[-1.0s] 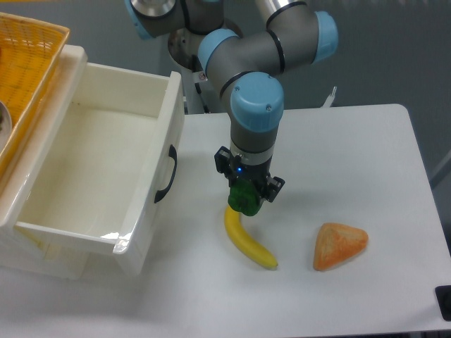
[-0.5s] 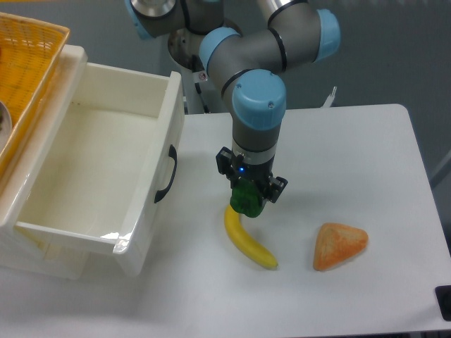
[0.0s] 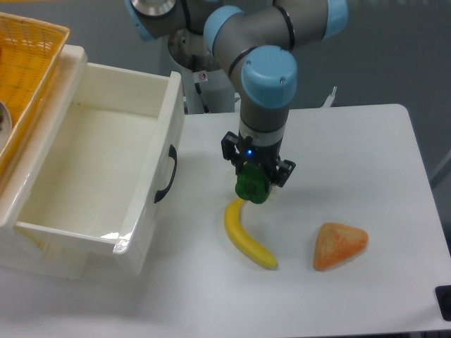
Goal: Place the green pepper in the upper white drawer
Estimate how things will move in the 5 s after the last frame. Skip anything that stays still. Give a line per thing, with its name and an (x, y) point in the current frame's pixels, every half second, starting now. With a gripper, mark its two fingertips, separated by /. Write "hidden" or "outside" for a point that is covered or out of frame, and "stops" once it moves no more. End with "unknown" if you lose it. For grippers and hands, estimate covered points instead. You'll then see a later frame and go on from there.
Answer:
green bell pepper: (253, 184) (237, 163) (212, 144) (180, 130) (152, 125) (128, 126) (114, 133) (106, 138) (109, 182) (120, 204) (125, 199)
gripper: (261, 184)/(246, 176) (245, 166)/(229, 158) (219, 141)/(201, 134) (187, 126)/(168, 119) (156, 127)/(138, 119) (135, 128)/(118, 119) (121, 135)/(103, 125) (117, 143)/(95, 129) (122, 148)/(88, 126) (135, 143)/(96, 120) (188, 131)/(143, 113)

